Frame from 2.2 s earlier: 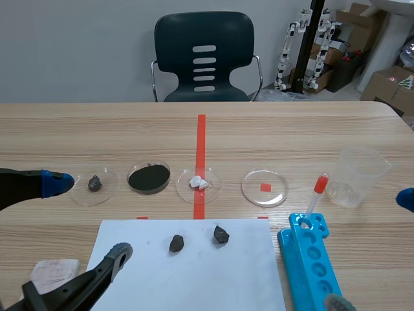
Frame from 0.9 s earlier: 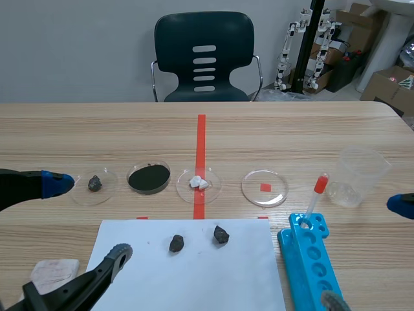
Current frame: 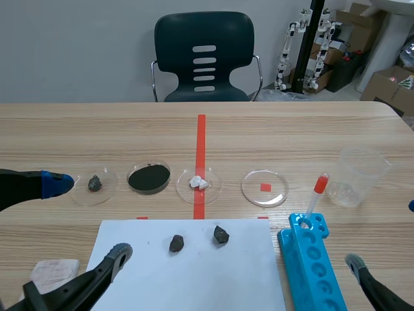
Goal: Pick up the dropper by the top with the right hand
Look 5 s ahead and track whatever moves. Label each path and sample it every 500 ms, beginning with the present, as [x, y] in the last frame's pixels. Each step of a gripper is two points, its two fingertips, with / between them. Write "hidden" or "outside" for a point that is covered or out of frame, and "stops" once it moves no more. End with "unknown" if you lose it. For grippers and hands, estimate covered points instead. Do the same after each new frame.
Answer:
clear plastic dropper with red band: [309, 211] [309, 211] [309, 211] [309, 211] [309, 211] [309, 211] [309, 211] [307, 216] [306, 222] stops
robot's right gripper: [358, 271]/outside [328, 252]/[380, 207] [325, 218]/[378, 177] [311, 211]/[360, 172] [311, 199]/[356, 165] [314, 197]/[353, 167] [317, 195]/[351, 168] [318, 188]/[350, 164] [322, 187]/[346, 168] [316, 212]/[342, 192] [321, 215]/[348, 198]

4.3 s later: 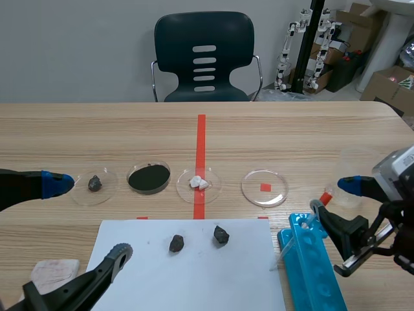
robot's right gripper: [316, 209]/[340, 189] [316, 212]/[343, 192] [328, 220]/[355, 205] [323, 214]/[349, 198] [324, 207]/[351, 194] [322, 207]/[349, 197] [307, 208]/[332, 198] [305, 208]/[329, 199] [310, 206]/[324, 200] [314, 204]/[320, 201] [311, 202]/[315, 200]

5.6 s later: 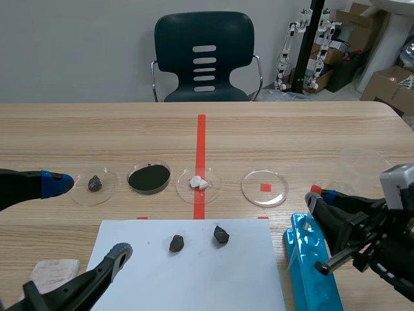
clear plastic dropper with red band: [305, 224] [312, 219] [319, 215] [322, 205] [323, 194] [334, 175] [344, 161] [355, 146] [354, 149] stops
robot's right gripper: [310, 204]/[314, 202] [316, 202]/[320, 200] [326, 196]/[329, 194] [327, 185]/[331, 183] [329, 174]/[333, 171] [338, 159]/[341, 156] [349, 138]/[353, 134] [361, 130]/[366, 126] [360, 133]/[365, 129] stops

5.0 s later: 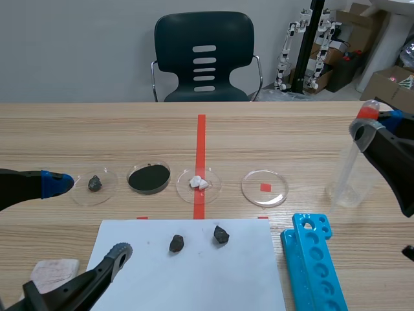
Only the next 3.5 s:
clear plastic dropper with red band: [354, 150] [356, 146] [358, 142] stops
robot's left gripper: [67, 185]/[119, 240] [67, 185]/[119, 240] [67, 185]/[119, 241] [65, 213]/[113, 268] [65, 215]/[113, 270] [67, 194]/[118, 248] stops
robot's right gripper: [360, 134]/[363, 131] [362, 130]/[365, 128] [368, 121]/[371, 119] stops

